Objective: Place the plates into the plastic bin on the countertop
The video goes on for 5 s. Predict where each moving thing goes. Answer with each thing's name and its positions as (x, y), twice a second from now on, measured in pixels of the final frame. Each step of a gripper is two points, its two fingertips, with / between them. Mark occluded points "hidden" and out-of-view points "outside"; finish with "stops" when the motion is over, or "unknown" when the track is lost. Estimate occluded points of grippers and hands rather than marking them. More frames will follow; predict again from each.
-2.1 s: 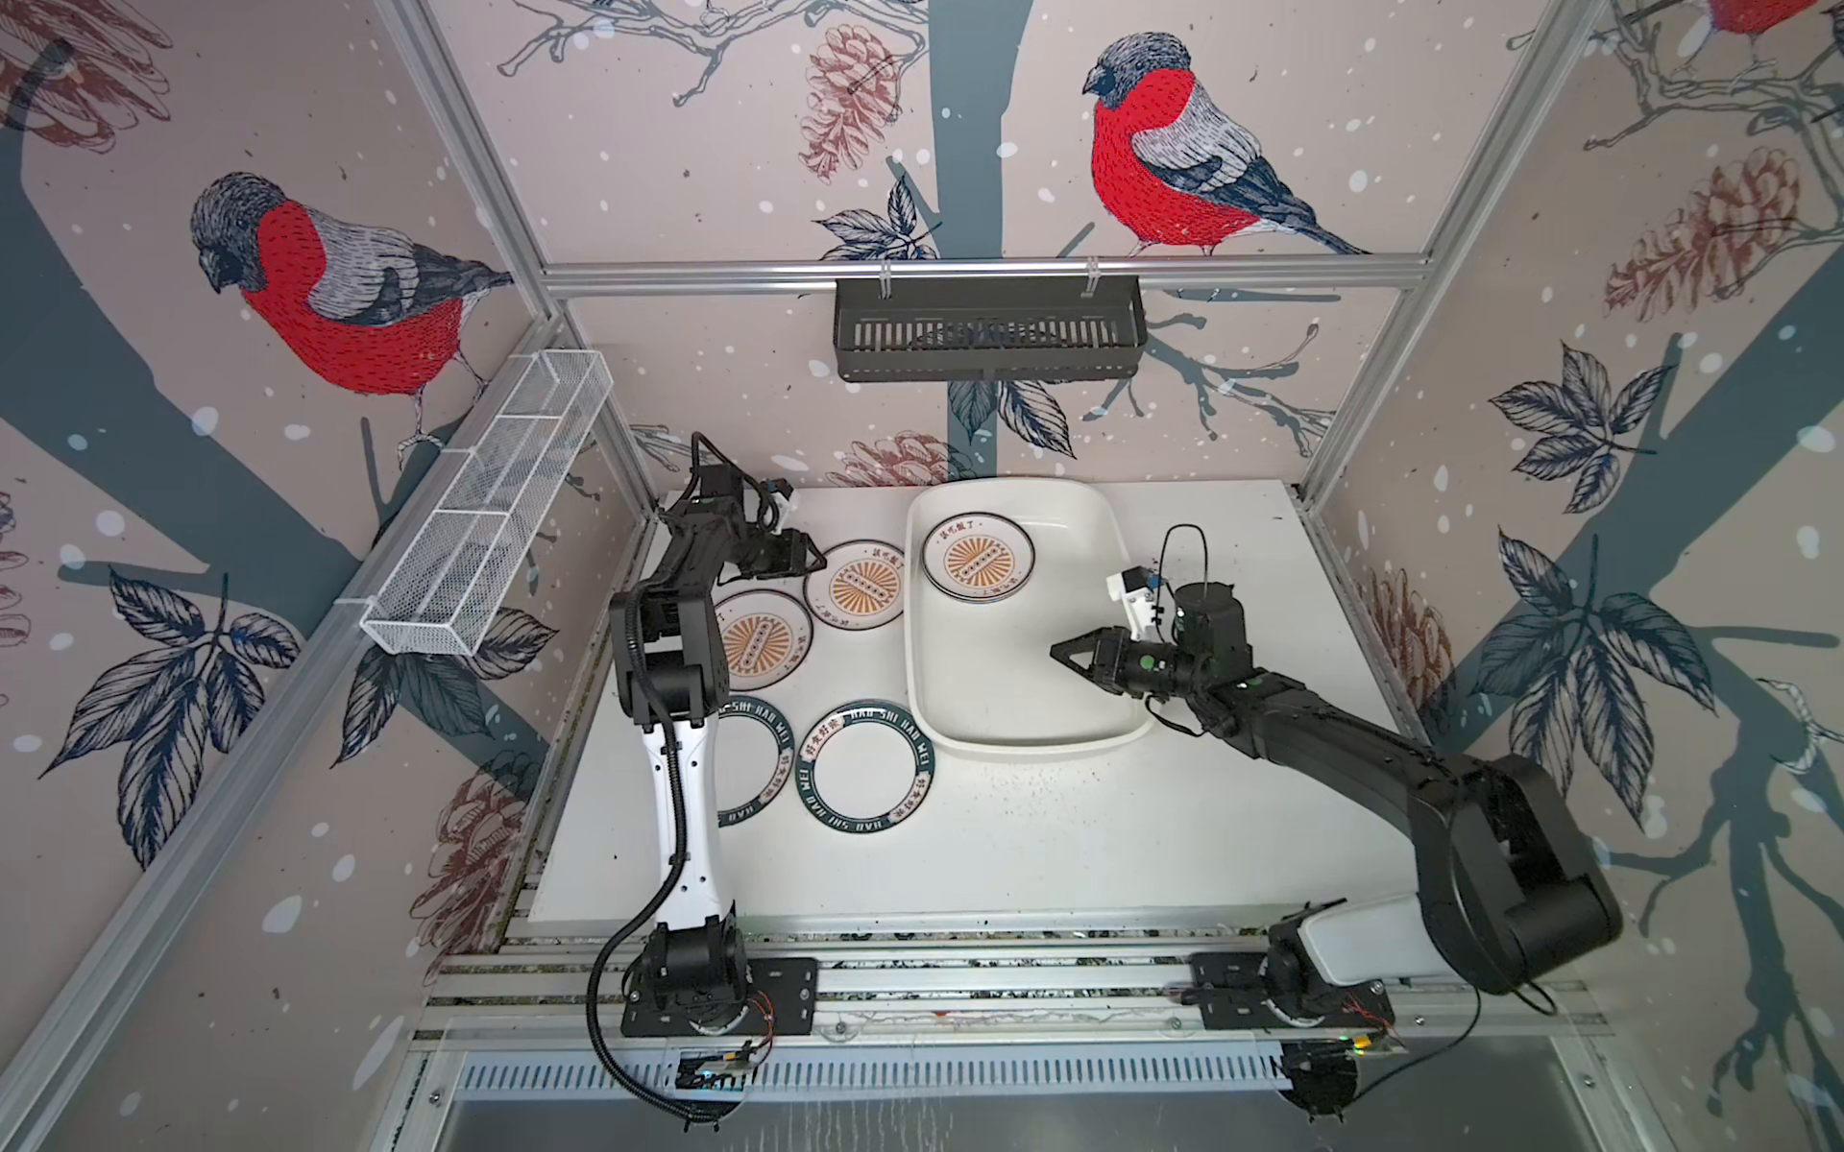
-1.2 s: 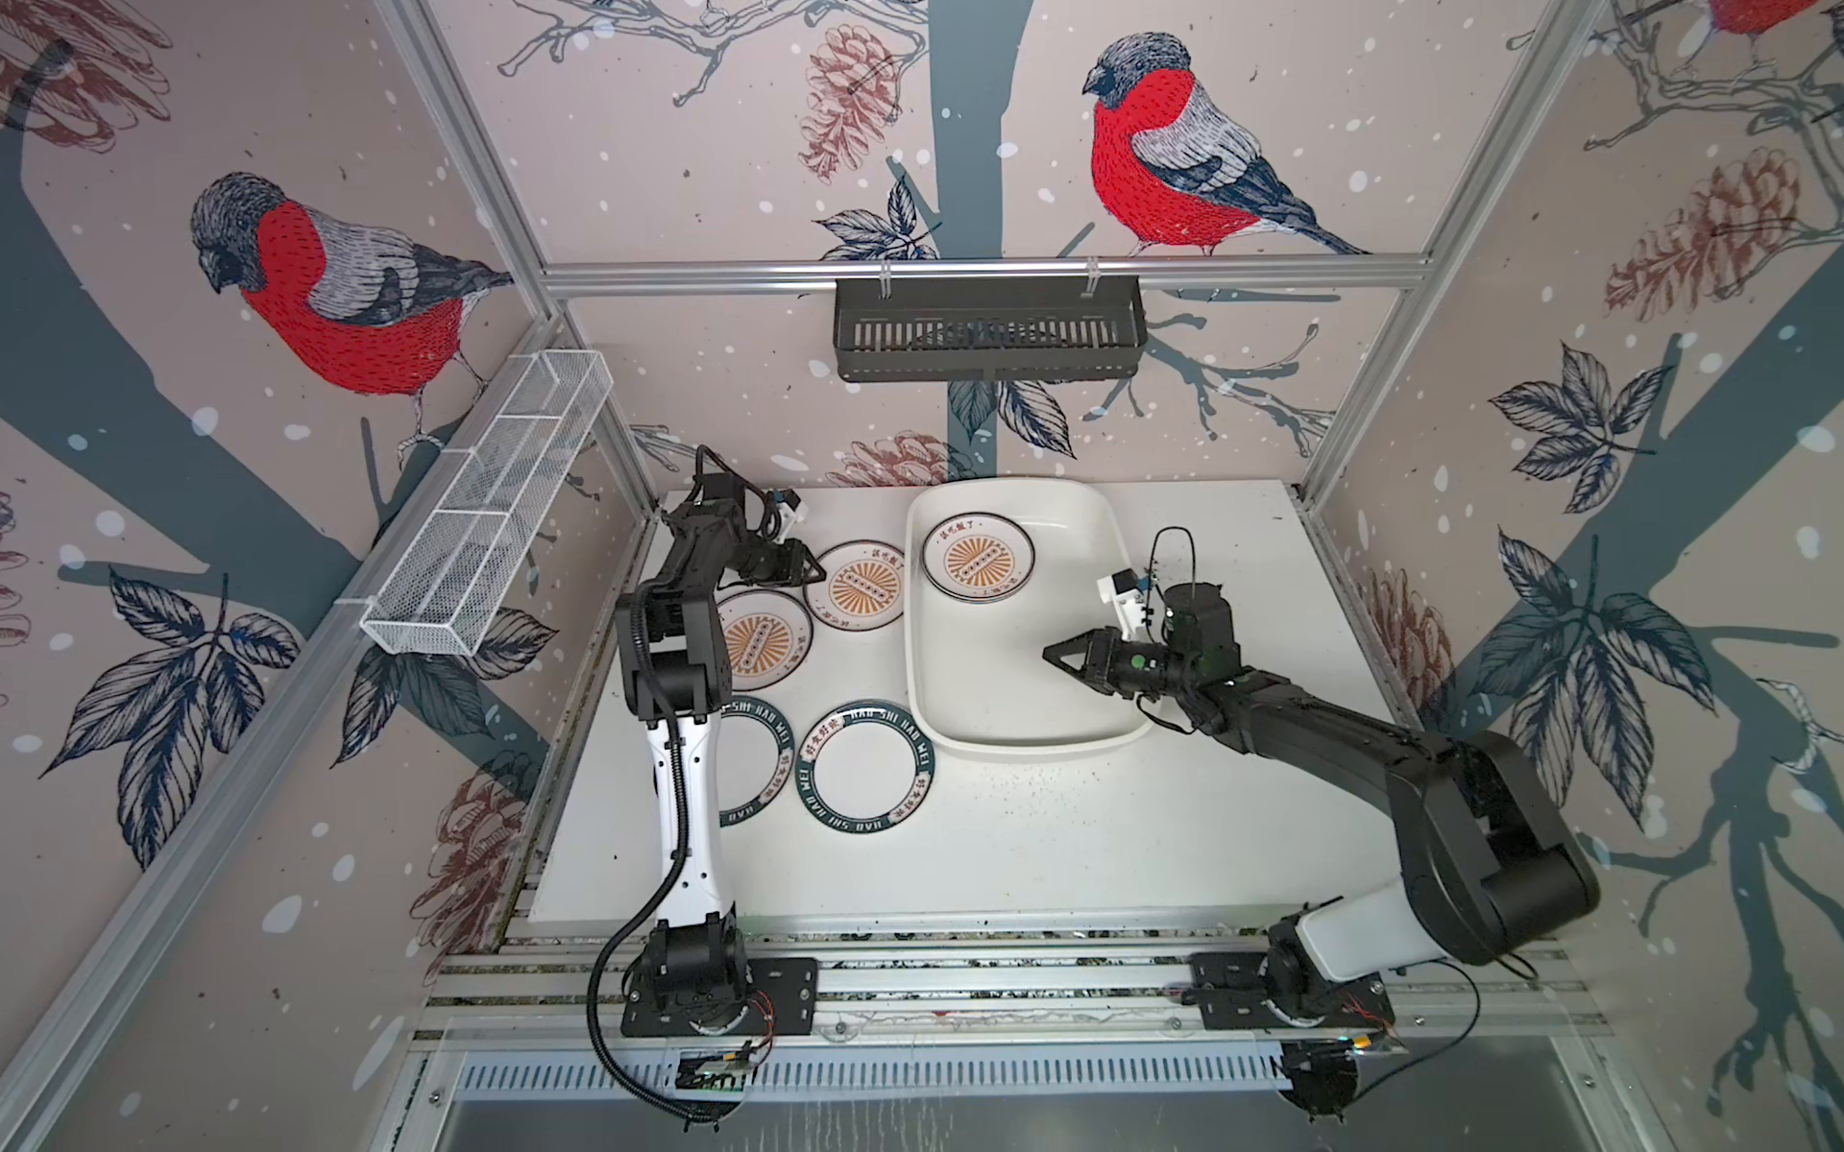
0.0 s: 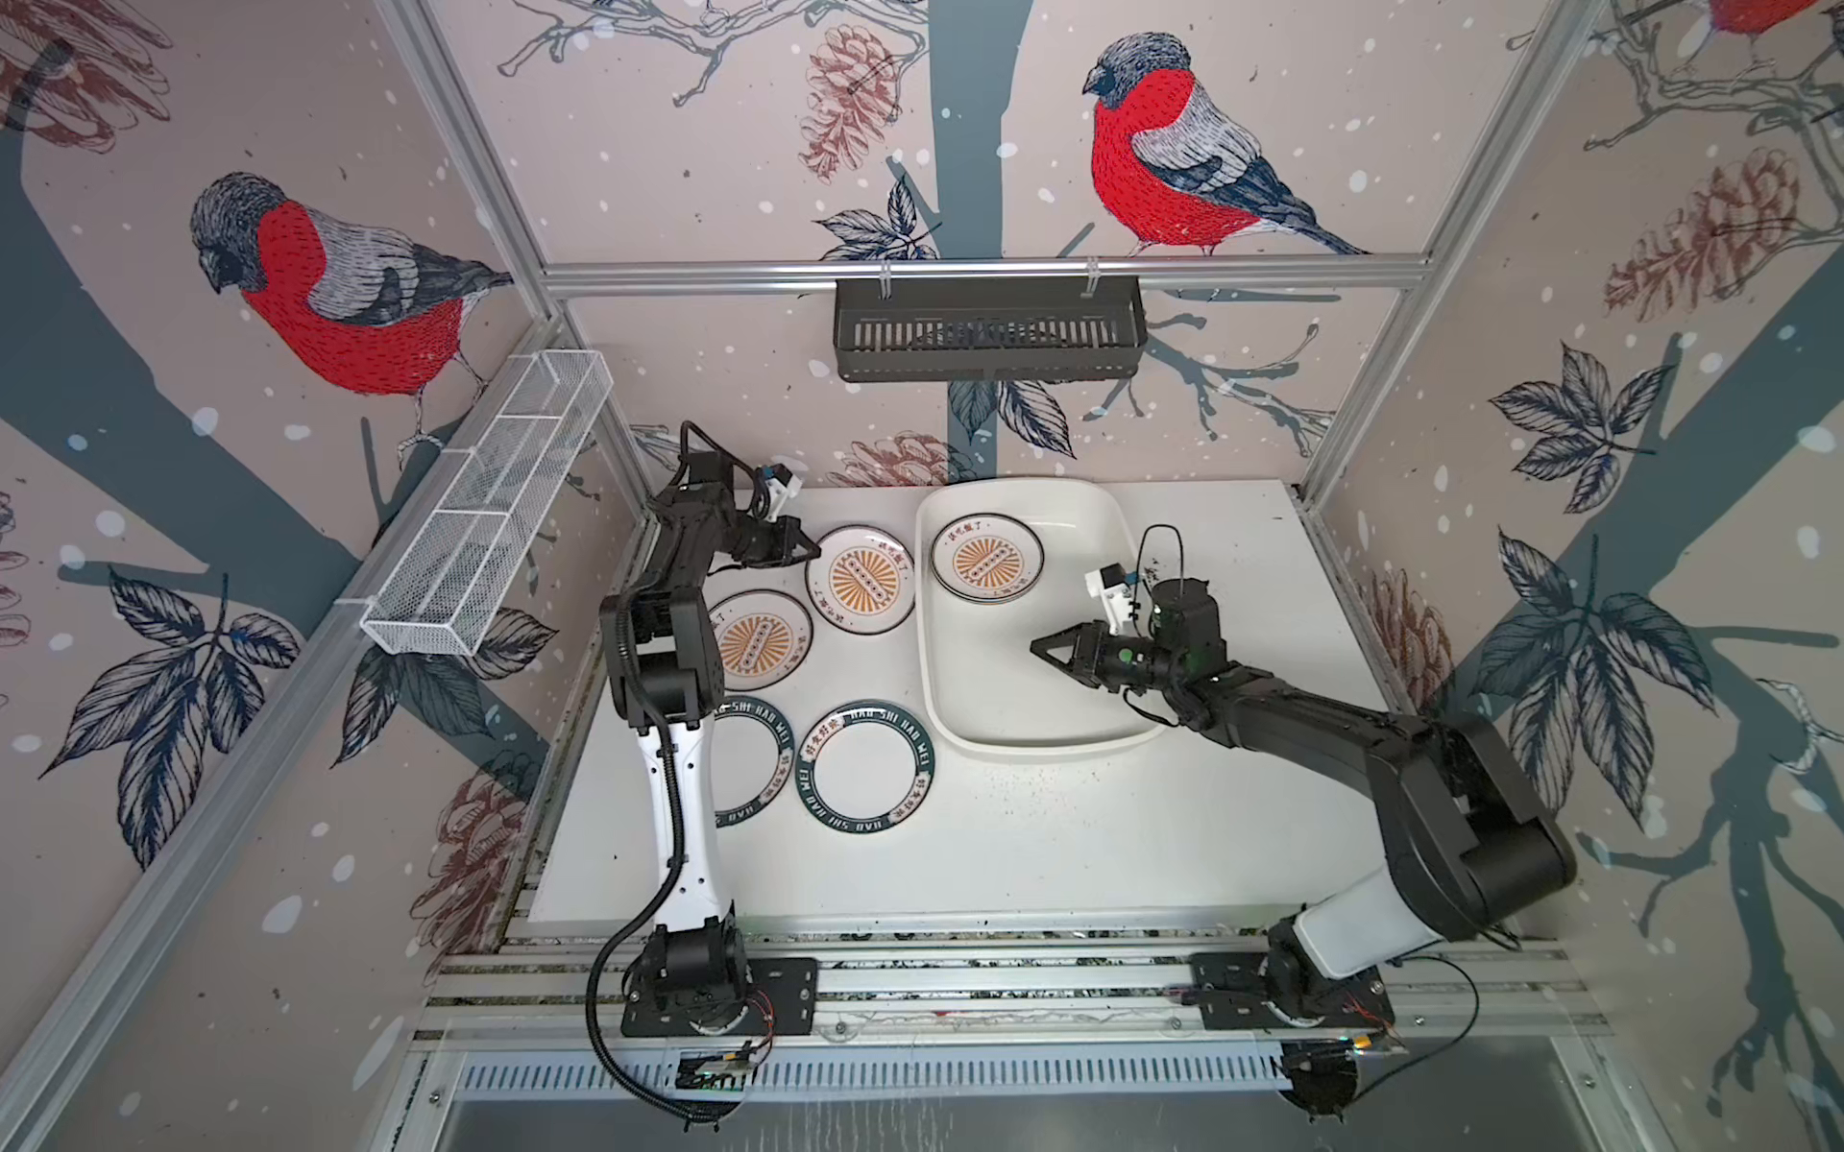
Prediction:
orange sunburst plate: (862, 579) (846, 562) (841, 554) (878, 567) (948, 588) (974, 608) (977, 611) (981, 613) (994, 606) (1022, 607) (1018, 638)
robot's left gripper: (817, 551)/(819, 551) (799, 533)/(802, 533) (788, 519)/(791, 519) (827, 534)/(830, 534) (896, 547)/(898, 548) (922, 562)/(924, 563) (925, 565)/(927, 566) (927, 567)/(929, 568) (913, 561)/(940, 570) (859, 518)/(900, 540) (822, 562)/(874, 590)
robot's right gripper: (1032, 644)/(1036, 647) (1027, 630)/(1031, 633) (1019, 606)/(1026, 610) (1005, 604)/(1013, 607) (1016, 620)/(1027, 622) (1029, 631)/(1035, 632) (1030, 630)/(1033, 631) (1030, 625)/(1031, 625) (1043, 616)/(1044, 617) (1083, 603)/(1084, 603) (1058, 633)/(1059, 633)

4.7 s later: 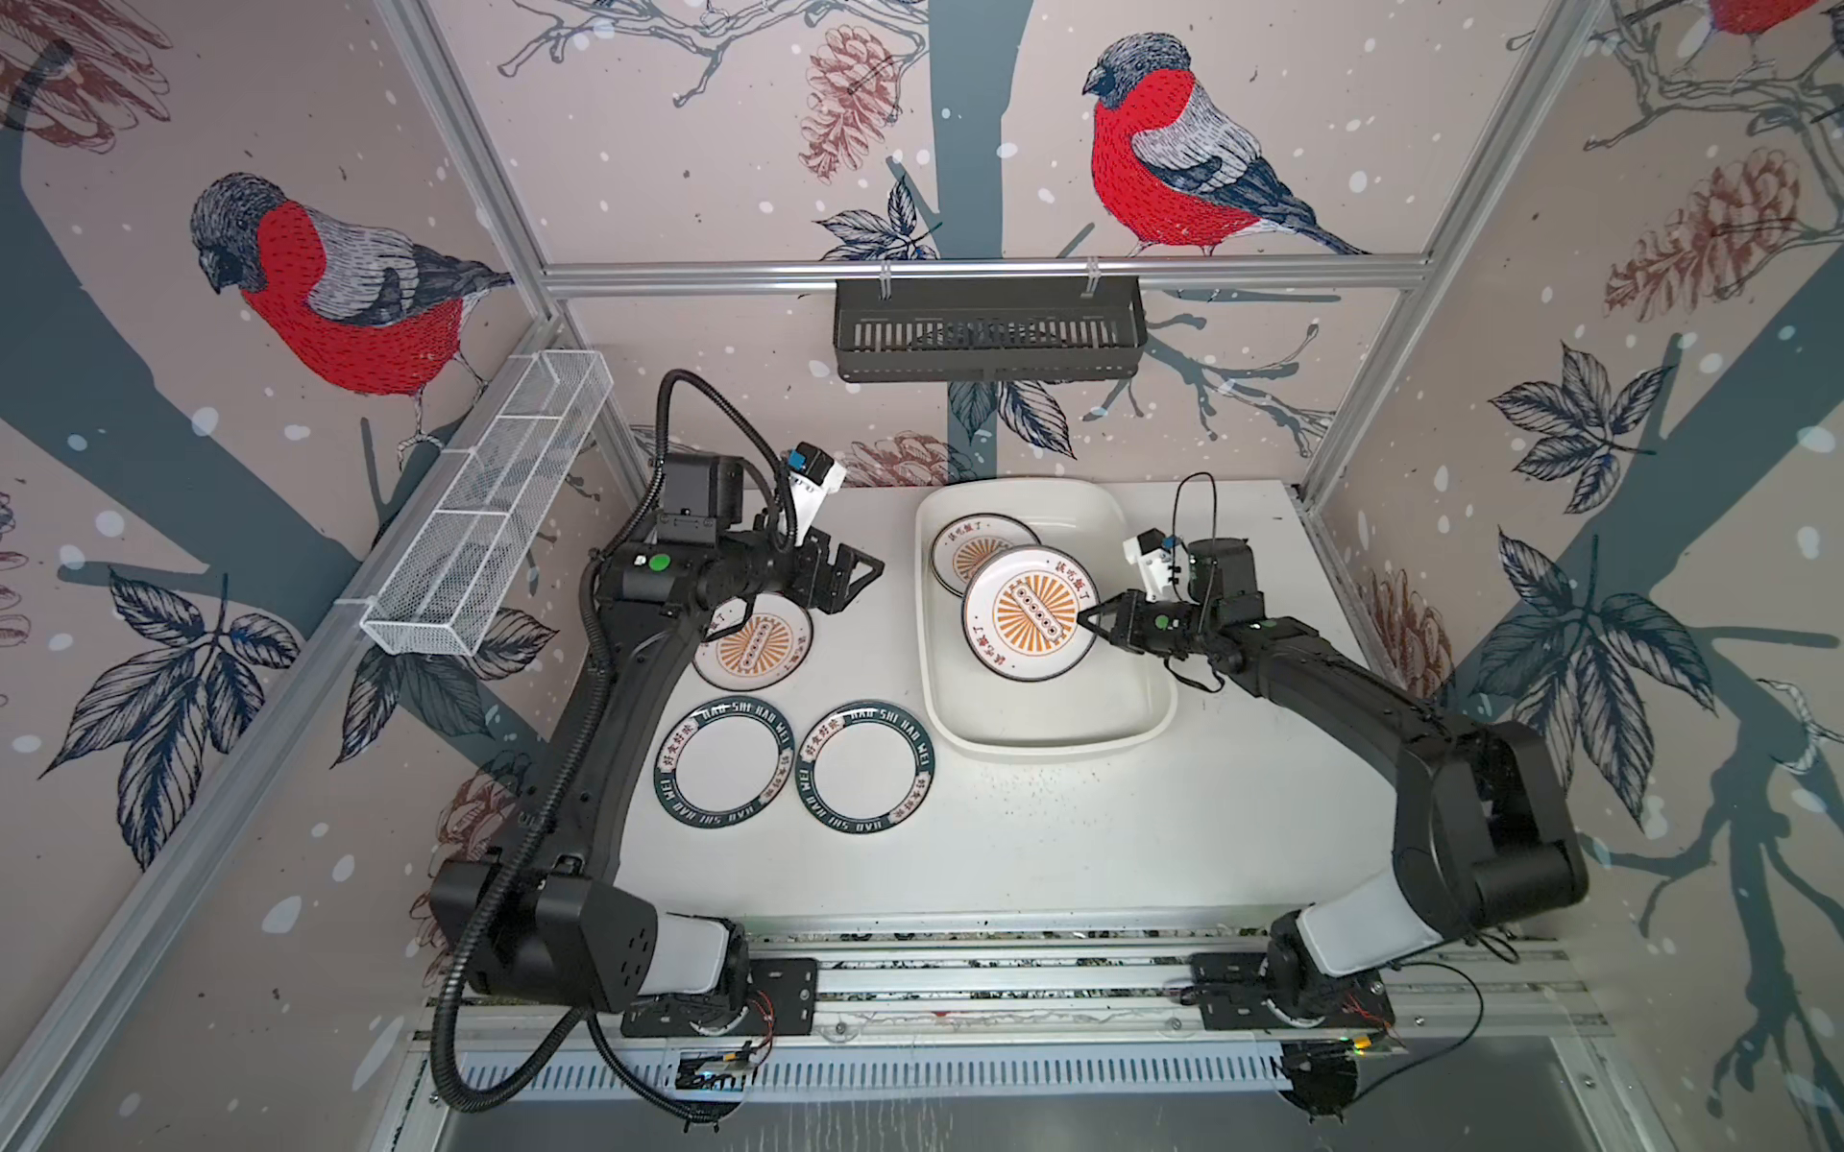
orange sunburst plate: (1029, 613) (1011, 654) (1004, 659) stops
robot's left gripper: (831, 540)/(880, 567) (822, 562)/(875, 590) (824, 561)/(875, 589) (824, 562)/(876, 591) (827, 566)/(878, 595) (816, 565)/(870, 590) (753, 579)/(816, 589) (726, 617)/(788, 618) (703, 636)/(764, 633) (683, 652)/(738, 642) (693, 657)/(736, 645)
robot's right gripper: (1078, 616)/(1080, 616) (1054, 645)/(1055, 645) (1045, 653)/(1046, 653) (1042, 657)/(1049, 660) (1042, 664)/(1052, 668) (1044, 663)/(1056, 668) (1048, 633)/(1062, 637) (1066, 649)/(1080, 653) (1060, 665)/(1073, 670) stops

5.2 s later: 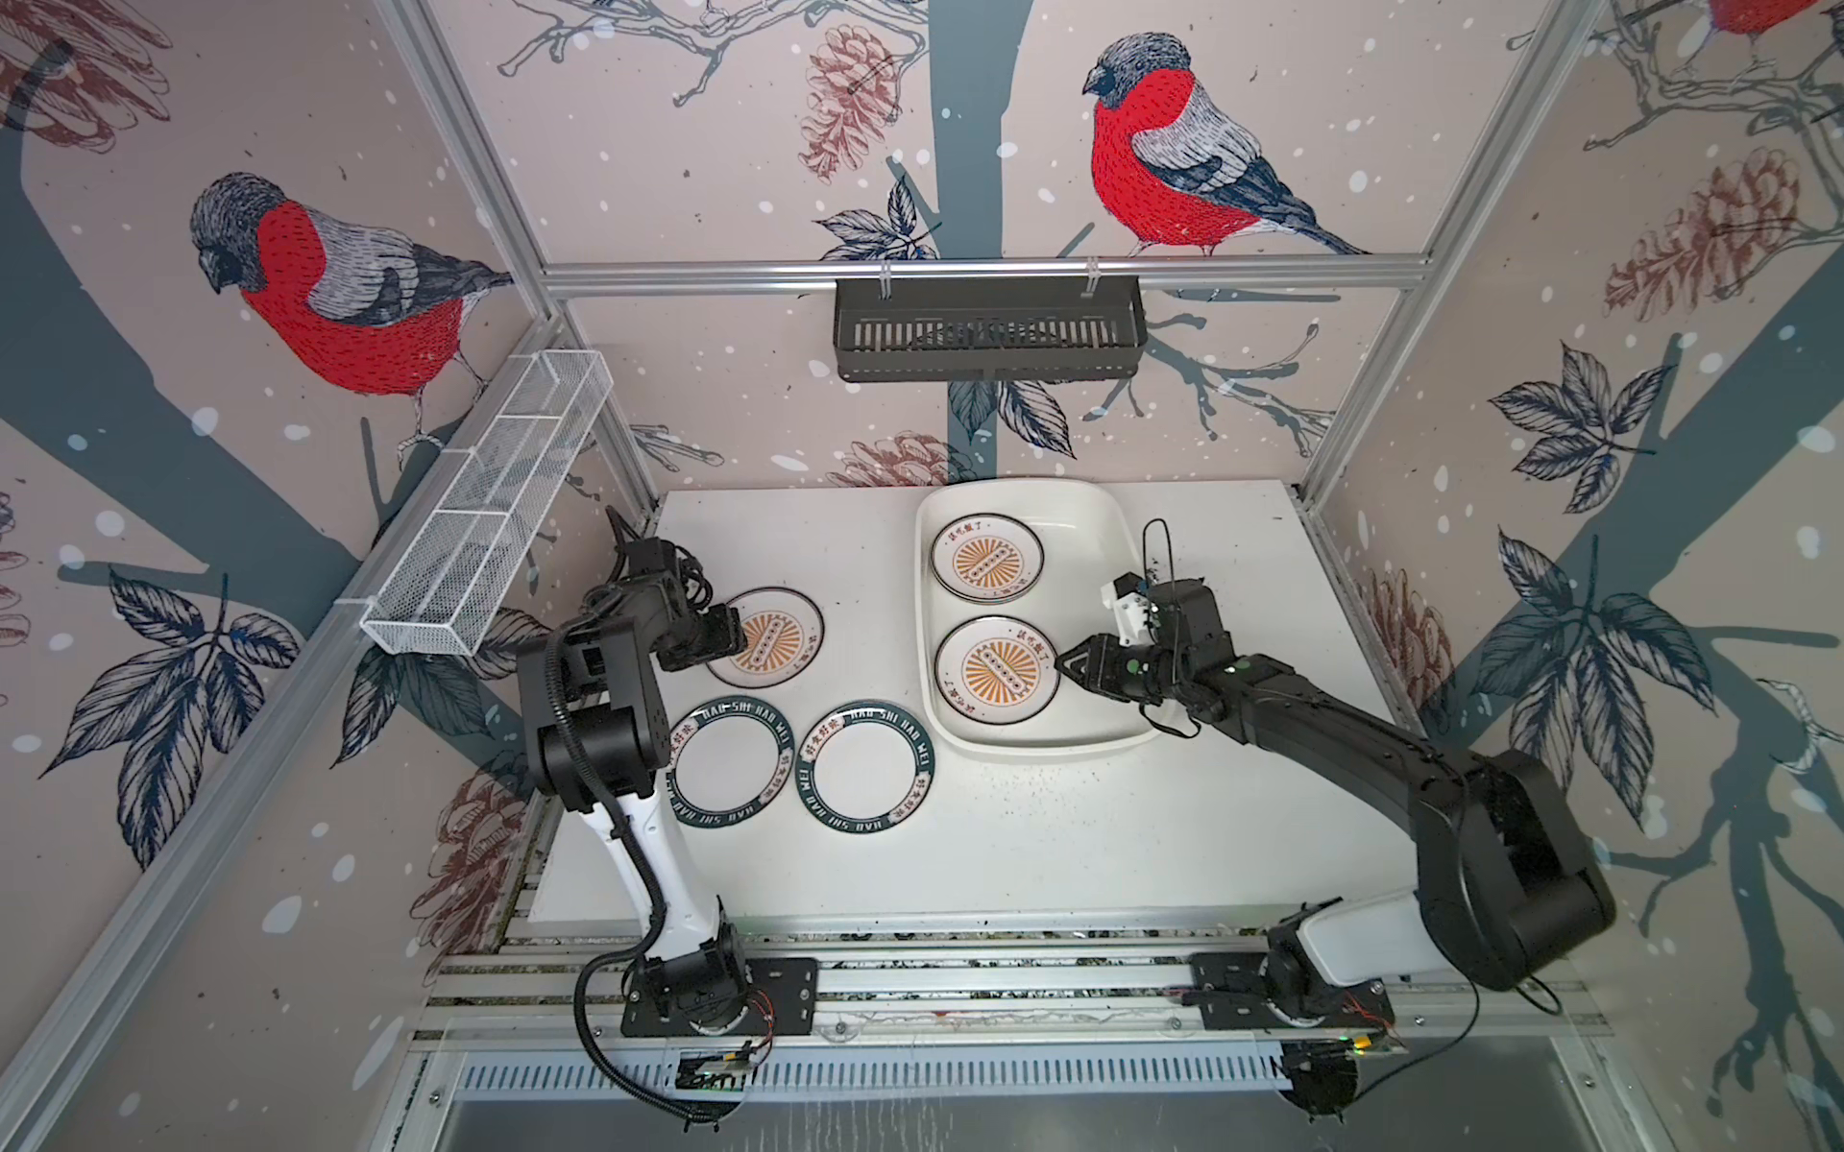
orange sunburst plate: (764, 636) (795, 631) (818, 630) (831, 628) (836, 628) (839, 628) (840, 633) (829, 623) (830, 607) (846, 581) (870, 578)
robot's left gripper: (705, 654)/(745, 643) (739, 642)/(766, 633) (765, 647)/(785, 641) (777, 646)/(793, 638) (785, 640)/(796, 634) (789, 638)/(792, 636) (790, 638)/(792, 637) (778, 620)/(780, 619) (779, 605)/(781, 604) (788, 568)/(790, 567) (786, 535)/(789, 534)
robot's right gripper: (1054, 659)/(1066, 664) (1053, 657)/(1064, 662) (1048, 655)/(1057, 659) (1042, 649)/(1050, 654) (1039, 644)/(1046, 648) (1037, 642)/(1044, 646) (1036, 638)/(1043, 643) (1034, 633)/(1041, 638) (1032, 631)/(1039, 635) (1022, 622)/(1032, 628) (1003, 602)/(1013, 607)

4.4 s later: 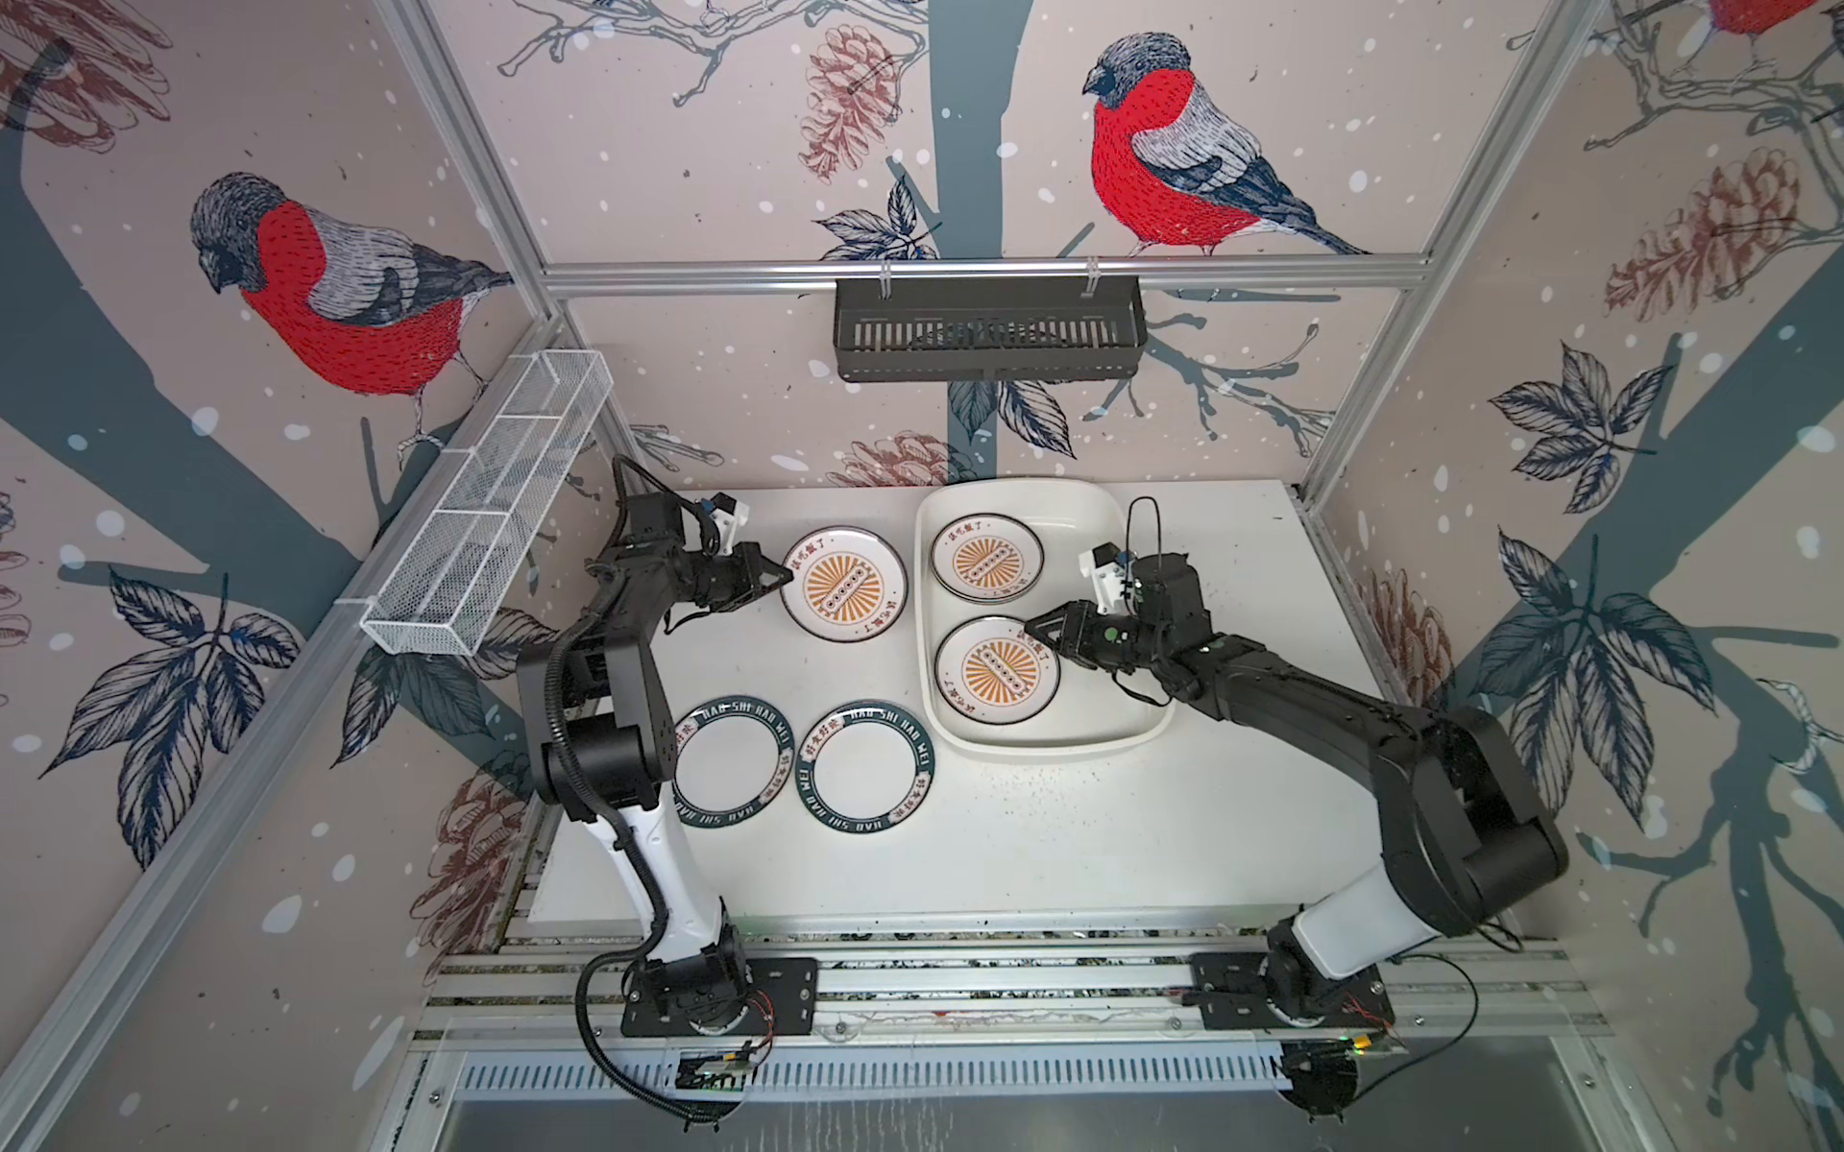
orange sunburst plate: (841, 582) (865, 578) (889, 575) (911, 575) (924, 584) (936, 588) (951, 581) (977, 600) (1010, 634) (1014, 660) (1008, 662)
robot's left gripper: (788, 576)/(790, 574) (783, 538)/(785, 537) (824, 550)/(826, 549) (854, 555)/(856, 555) (863, 561)/(866, 561) (872, 571)/(874, 571) (867, 574)/(883, 574) (837, 545)/(867, 554) (812, 558)/(853, 576) stops
robot's right gripper: (1026, 624)/(1035, 629) (1007, 607)/(1018, 612) (981, 590)/(991, 593) (974, 593)/(985, 595) (980, 602)/(986, 603) (985, 603)/(986, 604) (993, 600)/(994, 600) (1058, 590)/(1059, 591) (1072, 633)/(1074, 633) (1059, 649)/(1060, 649) (1053, 652)/(1057, 654)

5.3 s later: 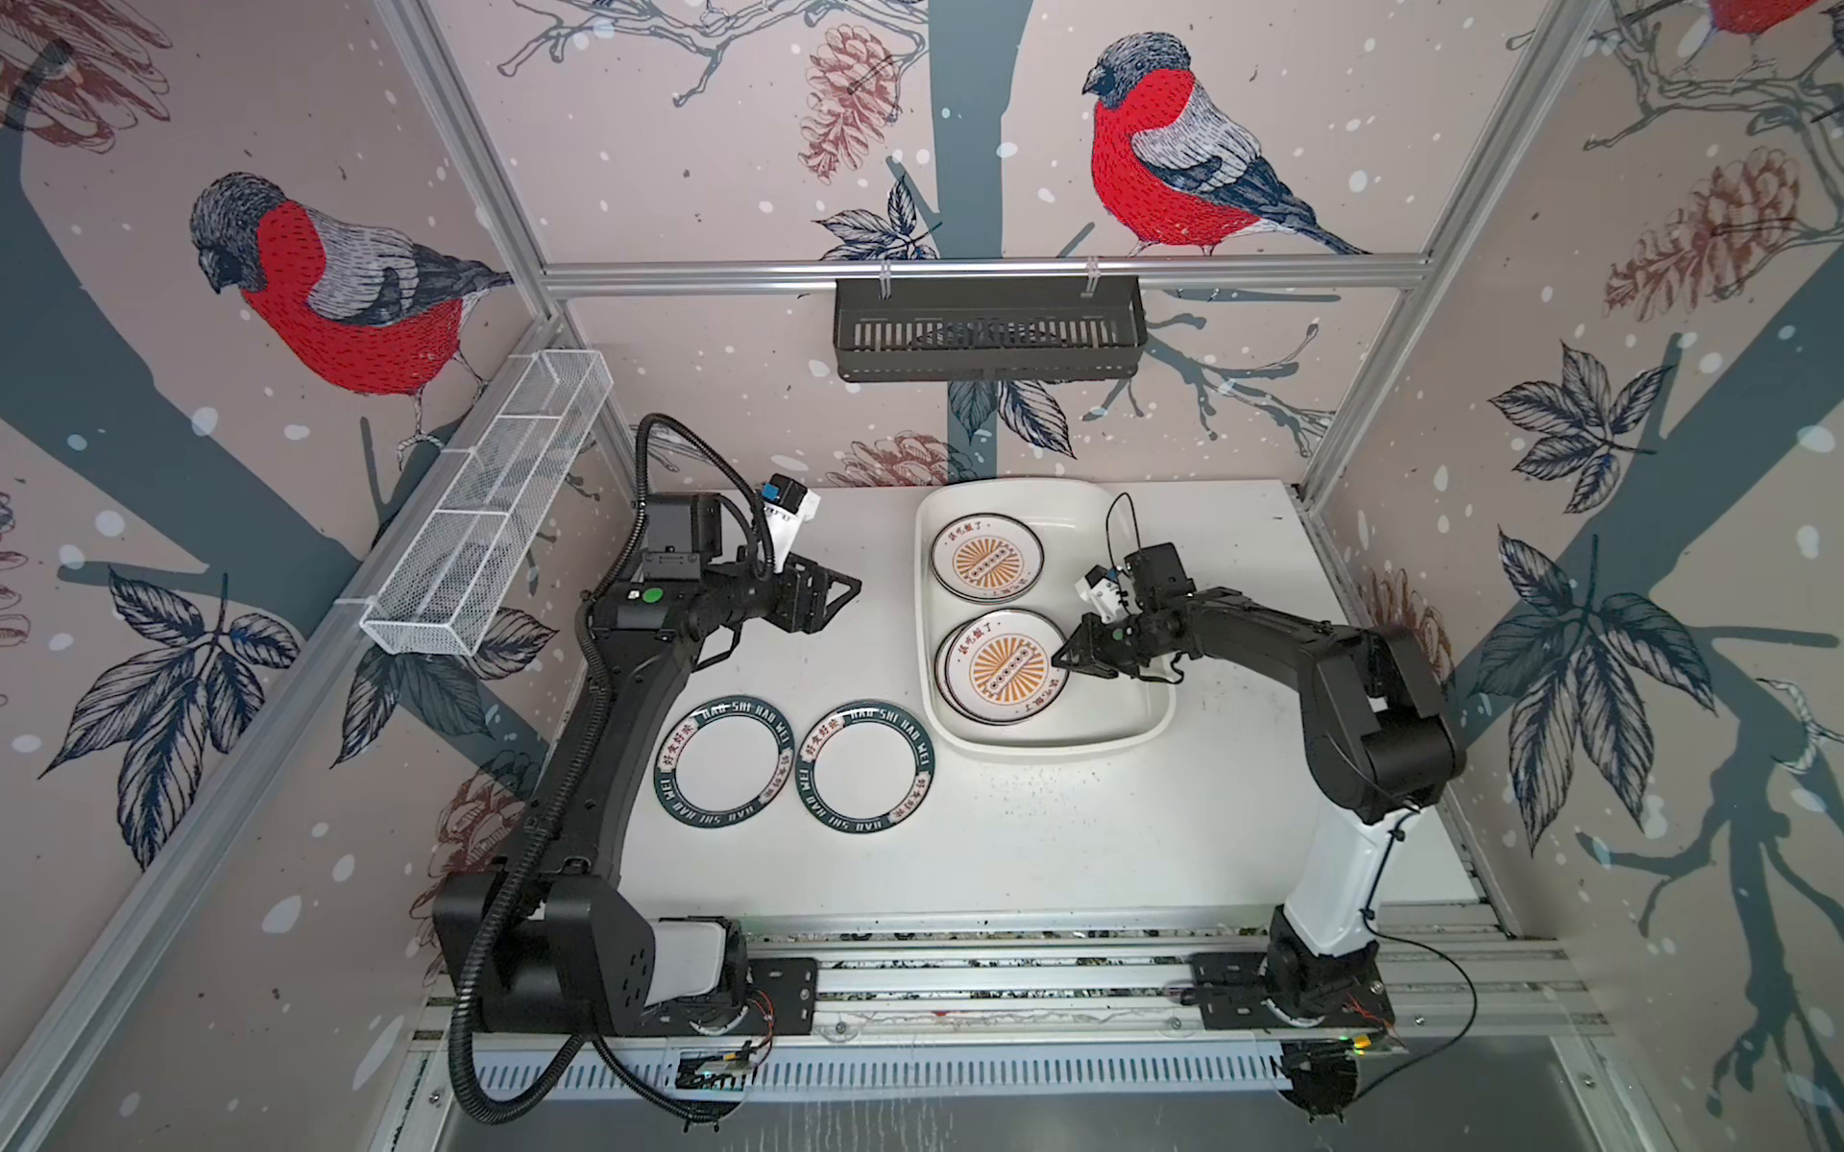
robot's left gripper: (817, 566)/(857, 585) (819, 568)/(860, 587) (808, 562)/(860, 587) (803, 610)/(851, 635) (813, 663)/(848, 683) (815, 687)/(846, 709) (818, 700)/(847, 721) (819, 702)/(847, 724) stops
robot's right gripper: (1052, 656)/(1057, 658) (1052, 662)/(1058, 665) (1055, 658)/(1063, 661) (1069, 619)/(1077, 621) (1063, 645)/(1071, 647) stops

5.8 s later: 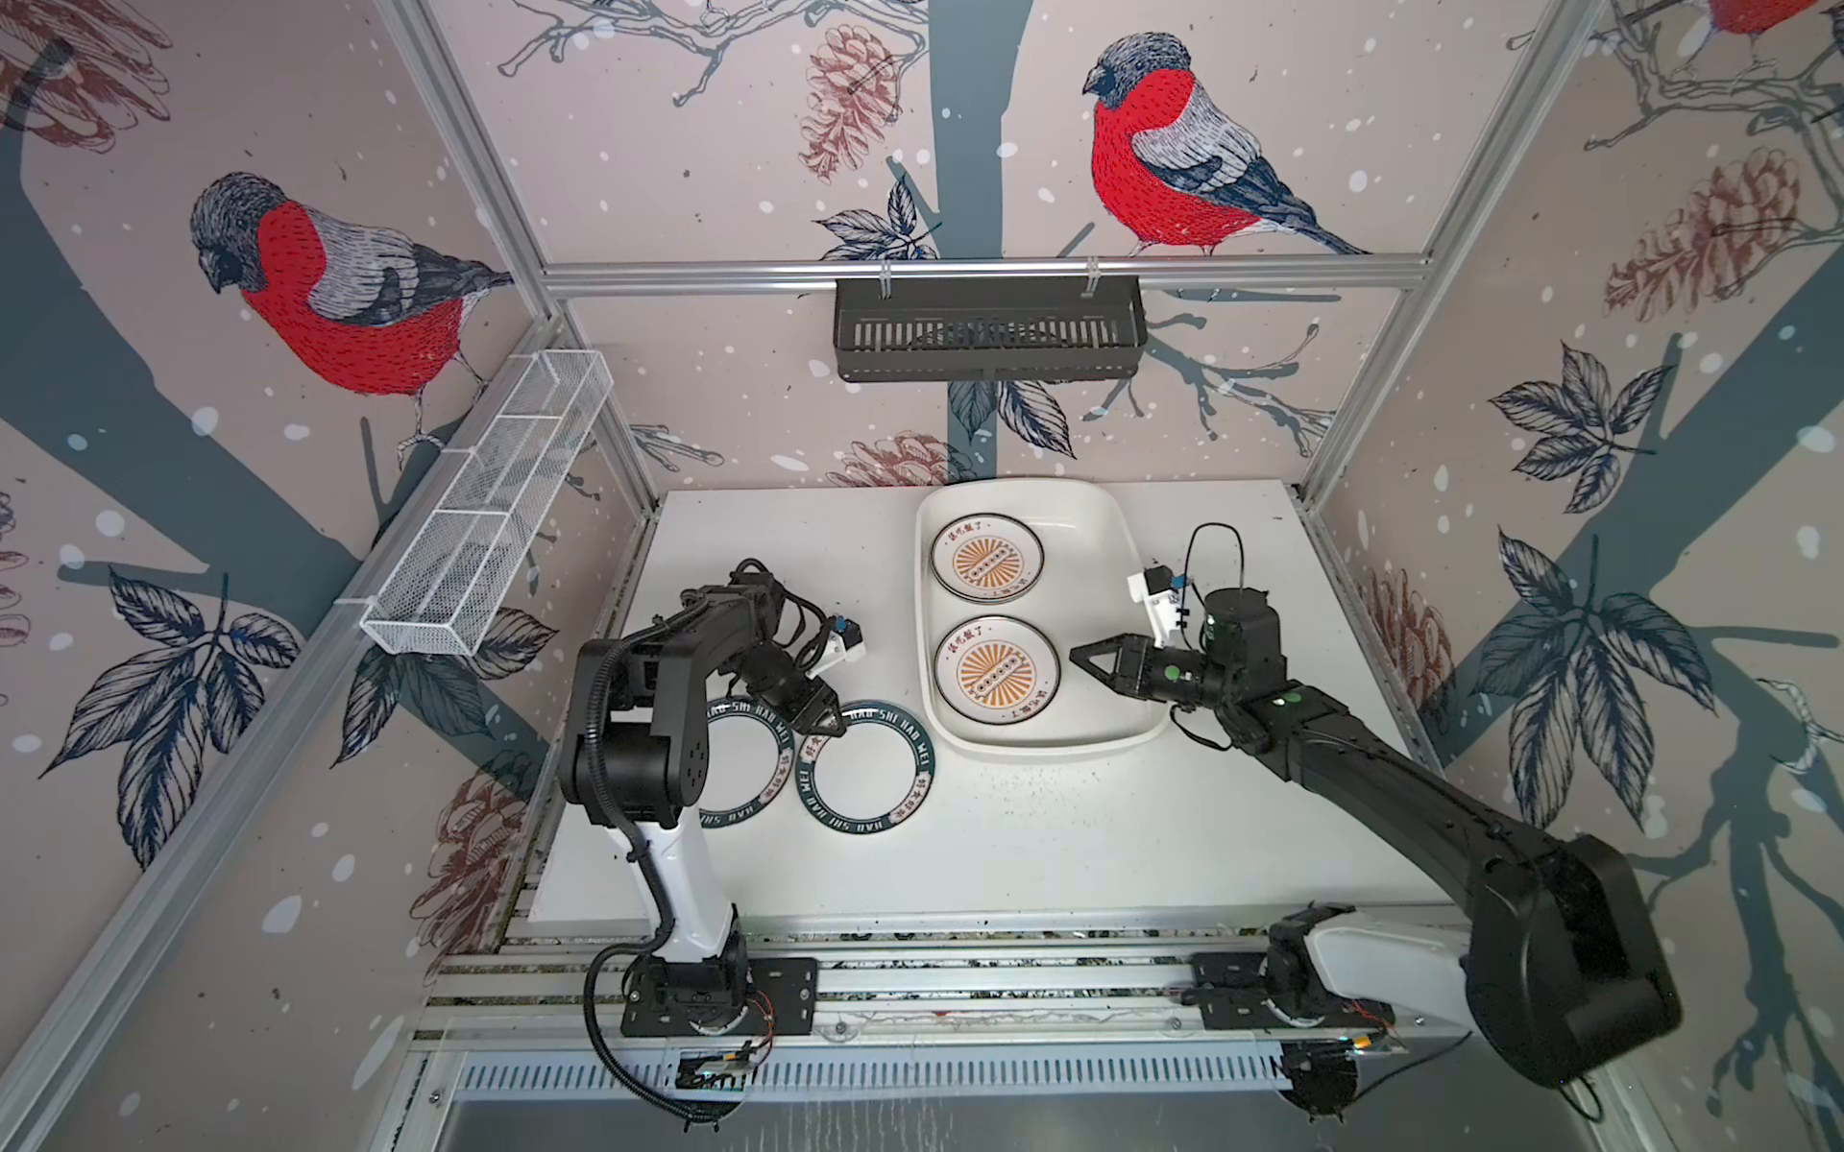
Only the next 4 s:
green-rimmed plate: (864, 766) (869, 770) (873, 775) (873, 775) (880, 786) (889, 798) stops
robot's left gripper: (828, 720)/(843, 734) (833, 726)/(841, 734) (838, 722)/(844, 727) (835, 726)/(843, 733) (840, 740)/(845, 746) stops
robot's right gripper: (1071, 653)/(1076, 655) (1069, 650)/(1073, 652) (1068, 649)/(1072, 650) (1024, 754)/(1032, 755) (988, 825)/(1000, 831) (954, 833)/(965, 841) (942, 829)/(951, 836) (938, 821)/(943, 826) (944, 821)/(945, 822)

